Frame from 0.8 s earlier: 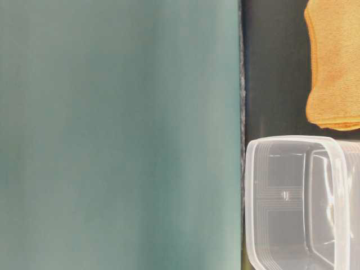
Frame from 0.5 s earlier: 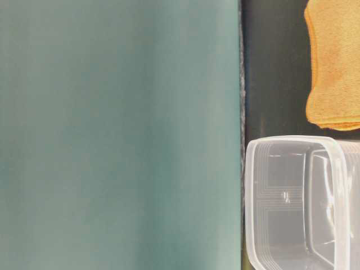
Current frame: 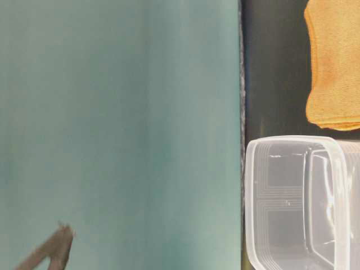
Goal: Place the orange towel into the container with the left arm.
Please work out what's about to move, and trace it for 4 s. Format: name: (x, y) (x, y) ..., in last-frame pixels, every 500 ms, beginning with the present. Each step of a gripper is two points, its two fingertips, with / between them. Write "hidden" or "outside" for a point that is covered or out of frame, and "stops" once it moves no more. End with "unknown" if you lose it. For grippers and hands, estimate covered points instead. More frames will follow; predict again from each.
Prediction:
orange towel: (340, 63) (340, 63) (340, 63) (340, 63) (339, 58) (322, 50) (227, 161) (203, 209) (265, 217)
black robot gripper: (63, 226)/(72, 231) (111, 136)/(119, 146) (244, 69)/(248, 75) (359, 46)/(359, 55) (358, 32)/(358, 42) (310, 36)/(314, 41) (208, 164)/(212, 169) (183, 220)/(187, 225) (198, 221)/(211, 235)

